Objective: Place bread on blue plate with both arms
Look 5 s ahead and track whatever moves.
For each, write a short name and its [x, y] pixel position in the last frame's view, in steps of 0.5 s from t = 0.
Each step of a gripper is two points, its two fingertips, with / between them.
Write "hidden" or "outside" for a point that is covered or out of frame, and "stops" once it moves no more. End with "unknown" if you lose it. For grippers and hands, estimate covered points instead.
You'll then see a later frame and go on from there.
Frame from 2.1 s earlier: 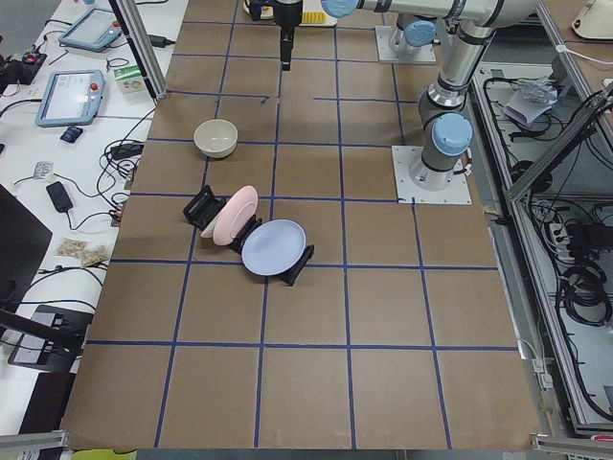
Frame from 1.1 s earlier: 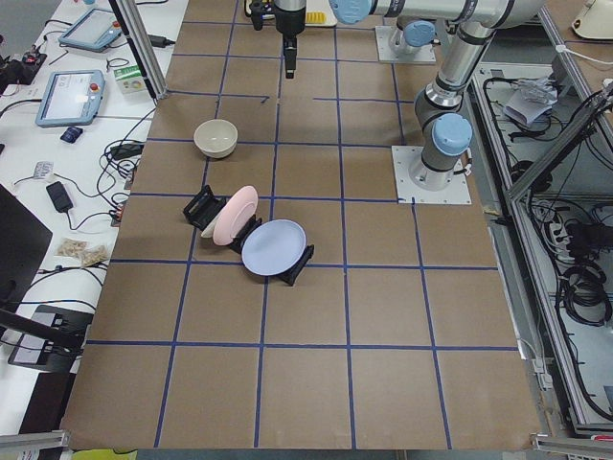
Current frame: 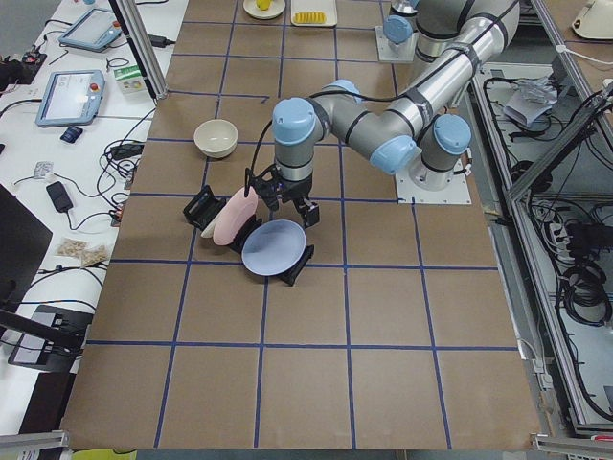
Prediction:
blue plate: [274, 247] [274, 247] [273, 247] [273, 246] [276, 244] [280, 242] [297, 224] [310, 203] [303, 160] [295, 116] [290, 88]
robot's left gripper: [307, 223]/[288, 200] [299, 258]/[280, 237] [296, 267]/[282, 249] [293, 262]/[291, 259] [292, 260]/[292, 260] [298, 261]/[298, 261] [318, 249]/[318, 249] [319, 191]/[319, 191] [297, 134]/[297, 134] [294, 107]/[294, 107] [299, 104]/[299, 104]
robot's right gripper: outside [306, 6]/outside [306, 19]/[305, 9] [307, 23]/[306, 14] [307, 24]/[307, 16] [308, 24]/[307, 21] [307, 21]/[307, 19] [303, 9]/[303, 7] outside outside [292, 5]/[292, 3]

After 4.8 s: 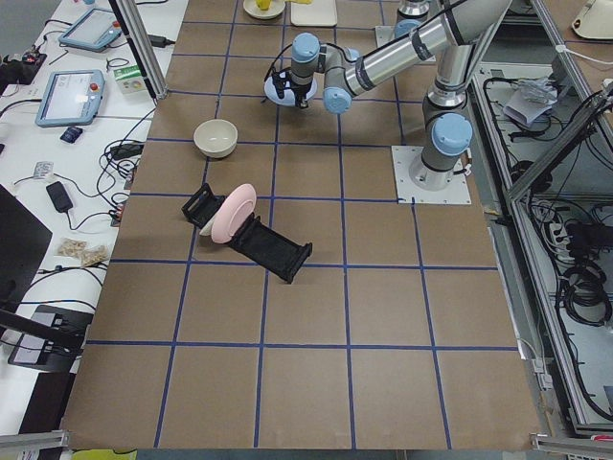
yellow ridged bread: hidden hidden [297, 61] [297, 73] [298, 92] stops
robot's left gripper: [298, 105]/[298, 105] [296, 105]/[294, 100] [276, 96]/[273, 75] [279, 87]/[280, 67] [285, 79]/[286, 59] [285, 76]/[286, 56] [277, 76]/[279, 56] stops
robot's right gripper: [292, 1]/outside [293, 16]/[293, 15] [293, 43]/[293, 42] [295, 82]/[295, 80] [296, 96]/[295, 94] [293, 98]/[293, 87] [290, 67]/[290, 53] [300, 13]/outside [307, 5]/outside outside outside

